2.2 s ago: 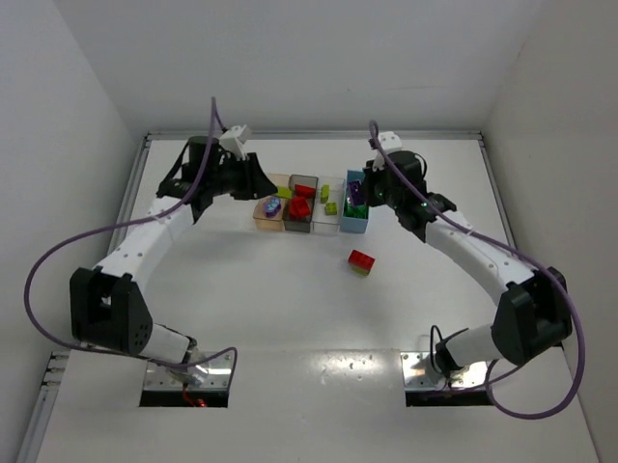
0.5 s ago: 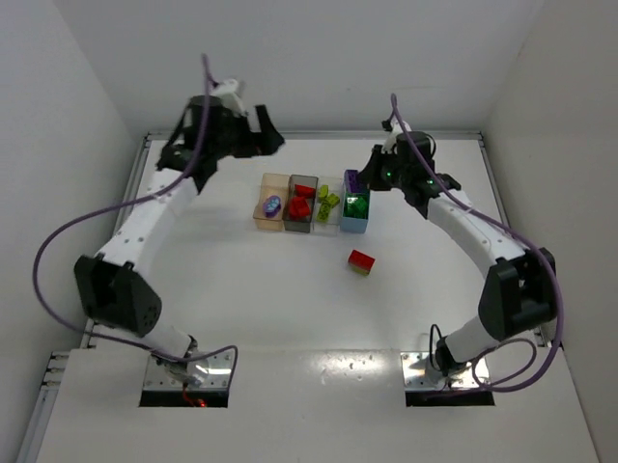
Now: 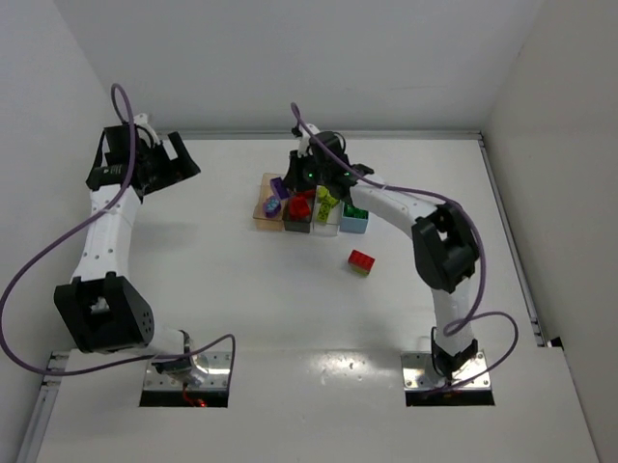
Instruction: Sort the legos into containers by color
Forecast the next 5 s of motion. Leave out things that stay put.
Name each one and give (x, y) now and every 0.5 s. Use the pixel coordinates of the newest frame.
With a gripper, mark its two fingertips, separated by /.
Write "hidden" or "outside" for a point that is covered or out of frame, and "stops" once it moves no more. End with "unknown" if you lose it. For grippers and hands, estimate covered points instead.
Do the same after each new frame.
red lego brick: (361, 259) (361, 259) (361, 259) (361, 259) hidden hidden (361, 259) (357, 254) (332, 219) (308, 198) (295, 188)
rounded lime green lego piece: (360, 268) (360, 268) (360, 268) (360, 268) (360, 268) (360, 268) (360, 268) (356, 262) (326, 230) (297, 210) (284, 200)
rounded pinkish lego piece: (360, 265) (360, 265) (360, 265) (360, 265) (360, 265) (360, 265) (360, 265) (356, 258) (329, 225) (303, 204) (290, 194)
robot's left gripper: (168, 180)/(199, 169) (164, 184)/(195, 172) (178, 192)/(206, 182) (196, 193)/(224, 194) (214, 191)/(243, 195) (211, 191)/(240, 194) (208, 195)/(238, 198) (210, 199)/(239, 202) (257, 228)/(267, 235) (270, 208)/(277, 217) (278, 206)/(285, 215)
robot's right gripper: (285, 182)/(286, 182) (278, 182)/(279, 182) (274, 180)/(281, 177) (269, 187)/(285, 169) (355, 265)/(363, 243) (370, 278)/(378, 257) (360, 270)/(368, 253) (360, 260)/(364, 253) (332, 212)/(334, 208) (310, 201)/(309, 201) (298, 193)/(297, 194)

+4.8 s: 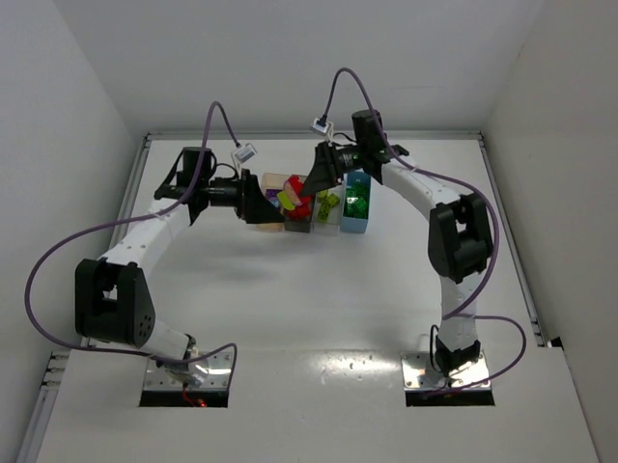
red lego brick: (296, 188) (295, 192) (295, 198) (334, 167) (362, 174) (372, 176) (374, 177) (357, 176) (348, 178) (342, 179) (339, 179)
rounded lime green lego piece: (286, 200) (284, 206) (284, 215) (289, 229) (321, 197) (327, 211) (330, 223) stops
rounded pinkish lego piece: (291, 194) (289, 198) (288, 204) (327, 170) (356, 178) (366, 180) (368, 180) (350, 179) (342, 180) (335, 182) (332, 182)
robot's left gripper: (278, 210)/(285, 218) (280, 204)/(285, 212) (284, 209)/(286, 213) (287, 224)/(290, 228) (320, 188)/(328, 193) (322, 198)/(332, 202) (328, 194)/(345, 202) (339, 193)/(341, 201) (332, 185)/(335, 192) (331, 180)/(334, 186) (331, 182)/(333, 185)
robot's right gripper: (300, 193)/(299, 194) (296, 197)/(295, 197) (295, 203)/(294, 203) (334, 172)/(334, 172) (364, 179)/(368, 177) (381, 182)/(387, 180) (374, 182)/(378, 181) (356, 180)/(356, 181) (349, 183)/(348, 184) (341, 185)/(339, 185) (340, 182)/(339, 182)

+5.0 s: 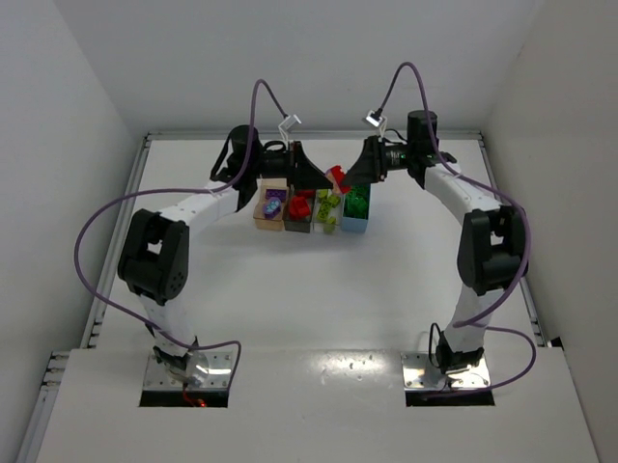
red lego brick: (339, 179) (359, 159) (334, 156) (334, 163) (336, 170) (324, 173) (310, 176) (297, 179) (299, 182) (301, 185) (304, 197)
rounded pinkish lego piece: (332, 182) (323, 206) (263, 179) (257, 194) (267, 199) (269, 204) (270, 209) (272, 214) stops
robot's left gripper: (331, 182)/(333, 185) (317, 202)/(320, 204) (251, 177)/(261, 178) (245, 190)/(255, 192) (260, 196)/(270, 198) (263, 206)/(274, 208) (259, 206)/(278, 209) (217, 151)/(248, 152) (197, 167)/(229, 163) (200, 168)/(231, 164) (202, 170)/(233, 166)
robot's right gripper: (340, 182)/(339, 182) (358, 163)/(357, 163) (334, 160)/(336, 159) (334, 168)/(337, 166) (337, 174)/(341, 173) (339, 179)/(344, 177) (339, 178)/(343, 176) (299, 181)/(304, 177) (302, 185)/(308, 182) (298, 188)/(310, 181) (296, 174)/(312, 164)

